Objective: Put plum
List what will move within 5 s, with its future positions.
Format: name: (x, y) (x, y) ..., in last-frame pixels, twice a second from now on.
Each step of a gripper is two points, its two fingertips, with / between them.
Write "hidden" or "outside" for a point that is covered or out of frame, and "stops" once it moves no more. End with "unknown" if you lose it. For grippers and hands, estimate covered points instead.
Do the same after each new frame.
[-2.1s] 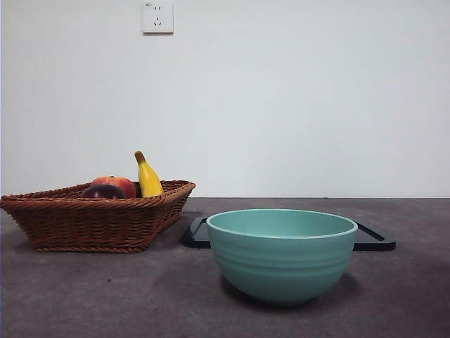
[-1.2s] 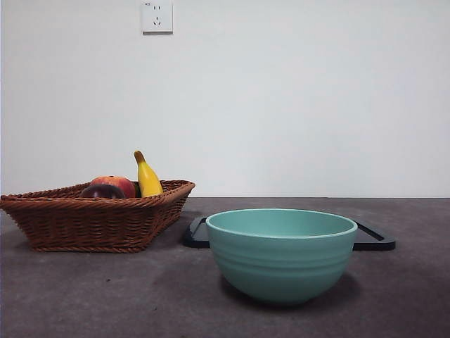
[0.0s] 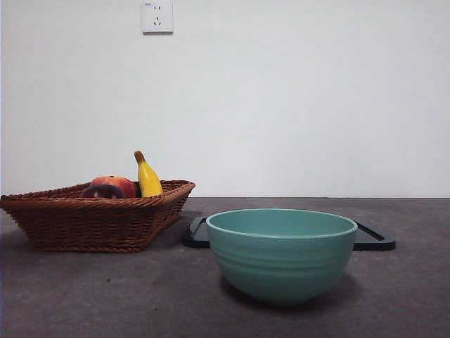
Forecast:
dark purple plum: (103, 204) (103, 204) (103, 204) (103, 204) (103, 204) (102, 204) (102, 204) (111, 163) (163, 130) (255, 154) (279, 228)
left gripper: outside outside outside outside (50, 123)/(102, 98) (75, 190)/(126, 182) (83, 209)/(127, 204) (93, 169)/(129, 165) (143, 138)/(182, 126) (232, 164)/(276, 143) (259, 233)/(302, 236)

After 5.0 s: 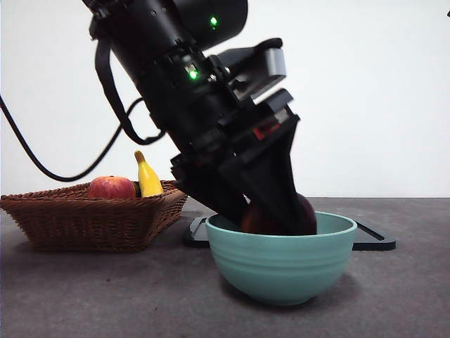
dark purple plum: (279, 227) (276, 246) (277, 246) (277, 246) (277, 246) (277, 246) (277, 246) (277, 246) (277, 246) (277, 220) (279, 170)
teal bowl: (282, 256) (279, 255) (281, 256) (281, 256) (281, 256) (281, 256) (281, 256) (281, 256) (281, 256) (281, 228) (281, 176)
left gripper: (259, 233)/(301, 236) (266, 240)/(317, 244) (274, 181)/(330, 174) (199, 50)/(241, 19) (87, 63)/(94, 5) (47, 77)/(39, 0) (50, 75)/(43, 0) (52, 74)/(45, 0) (57, 72)/(50, 0) stops
right gripper: outside outside outside outside outside outside (324, 145)/(367, 174) (308, 200)/(343, 206) (310, 230)/(326, 224) (312, 208)/(323, 204) (312, 161)/(320, 161)

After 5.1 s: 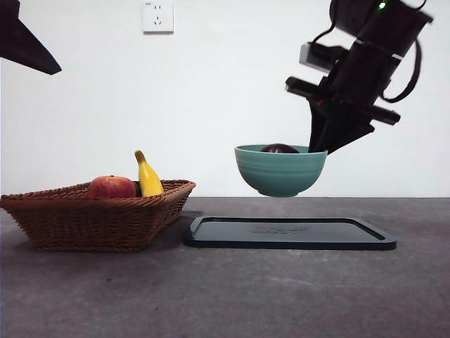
dark purple plum: (279, 164) (273, 205) stops
teal bowl: (281, 170) (275, 211) stops
left gripper: (58, 72)/(51, 0) (58, 72)/(51, 0) (58, 72)/(51, 0) (58, 72)/(51, 0) (58, 72)/(51, 0) (58, 72)/(51, 0) (83, 61)/(86, 0) (167, 56)/(195, 16) (239, 114)/(280, 92) (256, 169)/(299, 159) (259, 190)/(302, 187)
right gripper: (311, 155)/(320, 156) (304, 197)/(312, 197) (307, 163)/(323, 166) (332, 46)/(356, 57) (390, 24)/(414, 48) (417, 15)/(438, 46) stops

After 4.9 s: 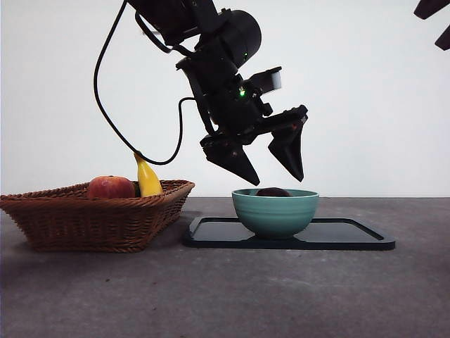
dark purple plum: (274, 207) (273, 207) (262, 205) (272, 207) (276, 206) (271, 207) (275, 208) (278, 150) (184, 20) (89, 13) (89, 161)
left gripper: (257, 184)/(301, 180) (261, 204)/(305, 202) (256, 211)/(293, 207) (268, 203)/(297, 202) (264, 208)/(299, 206) (261, 208)/(295, 207) (264, 208)/(292, 208) (264, 146)/(292, 142) (171, 16)/(196, 6) (69, 7)/(104, 3) (72, 154)/(105, 151)
right gripper: (418, 16)/(439, 47) (418, 16)/(439, 47) (418, 17)/(439, 47) (420, 21)/(442, 50) (420, 23)/(442, 51) (420, 23)/(442, 51) (420, 23)/(442, 51) (423, 26)/(444, 52) (417, 23)/(439, 48) (414, 20)/(435, 46) (413, 19)/(435, 45)

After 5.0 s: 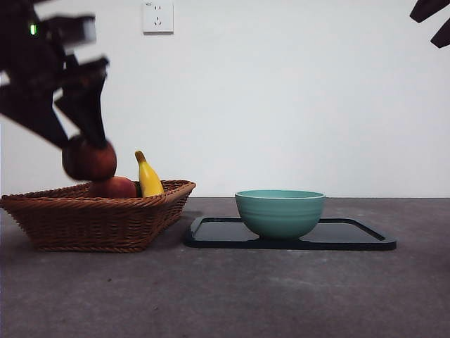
dark purple plum: (89, 158) (88, 203) stops
teal bowl: (280, 214) (280, 214) (280, 214) (280, 214) (280, 214) (280, 214) (280, 214) (278, 211) (285, 98) (285, 200) (289, 249)
left gripper: (72, 151)/(104, 147) (77, 199)/(113, 201) (72, 169)/(113, 161) (71, 85)/(106, 45) (58, 61)/(88, 4) (53, 61)/(82, 0) stops
right gripper: (413, 19)/(435, 45) (413, 19)/(435, 45) (412, 18)/(433, 44) (408, 15)/(430, 41) (397, 27)/(424, 52) (340, 102)/(367, 118) (310, 180)/(336, 188) (311, 197)/(319, 198) (324, 78)/(335, 83) (322, 173)/(333, 172) (326, 224)/(336, 221)

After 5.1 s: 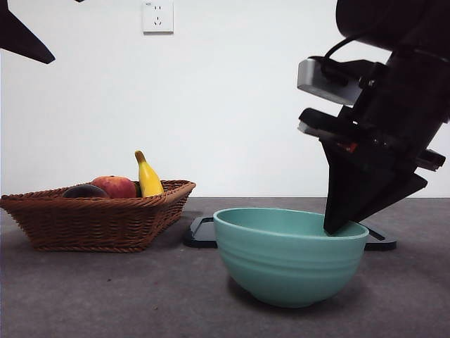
left gripper: (52, 61)/(81, 0) (52, 61)/(81, 0) (50, 62)/(79, 1) (52, 55)/(73, 12) (59, 41)/(66, 28) (60, 38)/(65, 31) outside outside outside outside outside
right gripper: (327, 232)/(337, 229) (319, 161)/(338, 168) (332, 59)/(359, 85) (367, 19)/(386, 49) (371, 27)/(381, 41) (370, 29)/(376, 37) stops

